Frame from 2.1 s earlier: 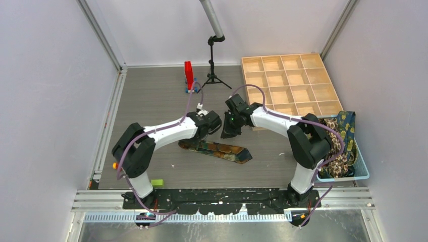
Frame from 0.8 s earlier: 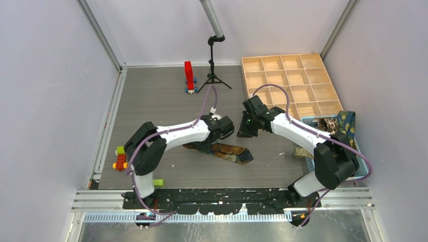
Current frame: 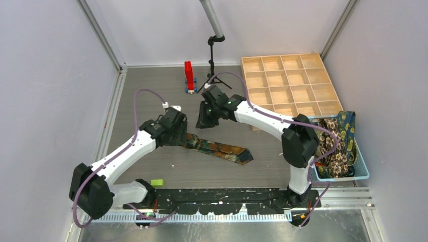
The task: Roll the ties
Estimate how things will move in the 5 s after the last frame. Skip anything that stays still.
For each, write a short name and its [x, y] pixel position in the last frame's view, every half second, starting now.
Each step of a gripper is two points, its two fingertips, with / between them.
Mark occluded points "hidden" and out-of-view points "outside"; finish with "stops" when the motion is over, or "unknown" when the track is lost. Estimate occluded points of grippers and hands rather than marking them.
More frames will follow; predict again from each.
robot's left gripper: [169, 141]/[183, 142] [169, 141]/[182, 138] [174, 141]/[187, 138] [178, 142]/[190, 139] [181, 141]/[192, 138] [181, 139]/[192, 136] [179, 137]/[191, 134] [178, 140]/[192, 137] [182, 140]/[194, 137] [182, 138]/[195, 135] [182, 135]/[194, 133]
robot's right gripper: [197, 127]/[200, 127] [187, 133]/[190, 133] [191, 137]/[194, 137] [195, 141]/[198, 141] [196, 141]/[199, 141] [195, 142]/[198, 142] [197, 147]/[201, 147] [196, 145]/[199, 145] [201, 145]/[203, 145] [196, 139]/[199, 140] [199, 137]/[203, 137]

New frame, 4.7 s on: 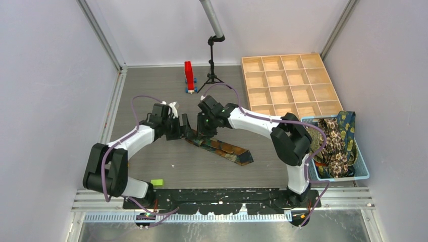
dark patterned tie: [221, 148] [221, 148] [221, 148] [221, 148] [222, 148] [221, 149] [219, 149] [218, 152] [216, 151] [214, 150] [212, 147]
robot's left gripper: [181, 137]/[194, 134] [182, 135]/[195, 133] [187, 136]/[199, 134] [191, 138]/[200, 136] [191, 139]/[198, 137] [190, 141]/[197, 140] [188, 142]/[194, 141] [187, 142]/[193, 141] [185, 142]/[191, 141] [184, 141]/[189, 141] [180, 141]/[185, 140]
robot's right gripper: [197, 138]/[200, 138] [201, 137]/[204, 137] [202, 137]/[205, 138] [202, 137]/[205, 138] [202, 137]/[205, 137] [203, 135]/[206, 135] [210, 143]/[213, 143] [208, 146]/[211, 146] [203, 142]/[206, 142] [192, 144]/[195, 145] [189, 144]/[191, 144]

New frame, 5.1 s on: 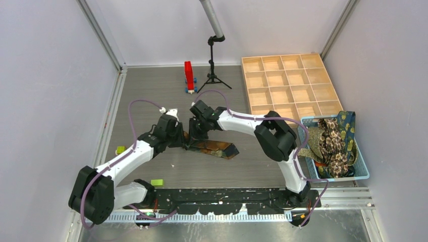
robot's left gripper: [180, 141]/[185, 141] [181, 140]/[186, 140] [181, 141]/[186, 141] [182, 140]/[186, 140] [185, 141]/[189, 142] [190, 141]/[195, 142] [196, 141]/[203, 145] [198, 139]/[212, 145] [193, 133]/[209, 138] [175, 131]/[192, 132] [177, 132]/[192, 132]
robot's right gripper: [188, 144]/[191, 144] [190, 143]/[193, 143] [202, 141]/[205, 141] [206, 146]/[209, 146] [209, 144]/[211, 145] [220, 139]/[222, 139] [225, 140]/[228, 140] [227, 139]/[229, 140] [220, 137]/[226, 138] [199, 138]/[208, 139] [200, 141]/[208, 142]

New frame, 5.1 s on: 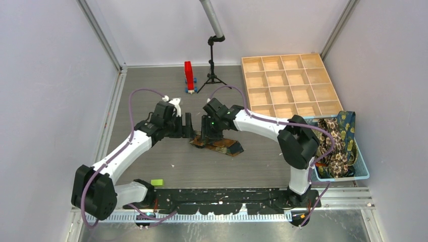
dark patterned tie: [217, 145] [218, 142] [219, 138] [217, 137] [216, 136] [216, 136] [216, 136] [216, 136] [214, 138] stops
robot's left gripper: [179, 133]/[194, 133] [185, 134]/[199, 135] [189, 136]/[203, 136] [187, 121]/[202, 123] [191, 122]/[204, 125] [194, 125]/[205, 125] [193, 134]/[204, 130] [187, 132]/[202, 126] [179, 132]/[195, 127] [173, 144]/[190, 139] [172, 145]/[189, 142]
robot's right gripper: [201, 140]/[209, 141] [206, 137]/[212, 138] [210, 138]/[215, 139] [210, 135]/[215, 136] [206, 129]/[211, 130] [209, 128]/[214, 130] [210, 121]/[216, 123] [208, 125]/[214, 126] [203, 128]/[208, 129] [195, 133]/[200, 134] [195, 124]/[203, 124]

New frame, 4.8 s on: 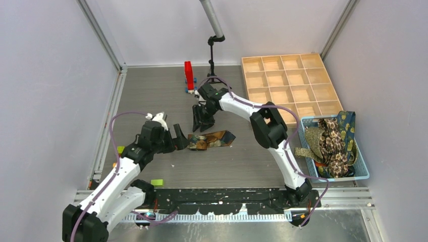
robot's left gripper: [172, 145]/[189, 142] [177, 143]/[193, 141] [181, 144]/[197, 144] [186, 143]/[201, 142] [190, 140]/[202, 139] [193, 139]/[201, 138] [194, 139]/[201, 138] [194, 137]/[201, 136] [193, 137]/[200, 135] [191, 137]/[198, 137] [190, 138]/[197, 137]
robot's right gripper: [194, 131]/[201, 131] [203, 123]/[211, 123] [203, 136]/[207, 136] [203, 137]/[206, 137] [208, 139]/[212, 139] [211, 137]/[215, 137] [212, 138]/[216, 139] [214, 141]/[217, 142] [214, 148]/[218, 149] [213, 131]/[217, 131] [212, 137]/[215, 137]

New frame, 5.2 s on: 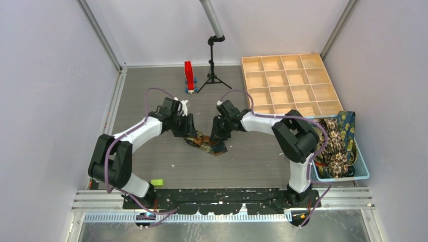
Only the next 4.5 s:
robot's left gripper: [189, 136]/[196, 136] [188, 136]/[195, 137] [188, 133]/[195, 135] [191, 132]/[198, 135] [198, 132]/[204, 136] [200, 134]/[210, 142] [202, 134]/[216, 144] [188, 124]/[204, 130] [187, 129]/[200, 134] [192, 131]/[203, 135]
robot's right gripper: [211, 141]/[214, 141] [212, 143]/[215, 144] [214, 145]/[217, 146] [218, 150]/[221, 151] [230, 154]/[233, 155] [241, 151]/[244, 152] [243, 148]/[248, 149] [229, 138]/[240, 141] [214, 137]/[224, 140] [212, 138]/[222, 140]

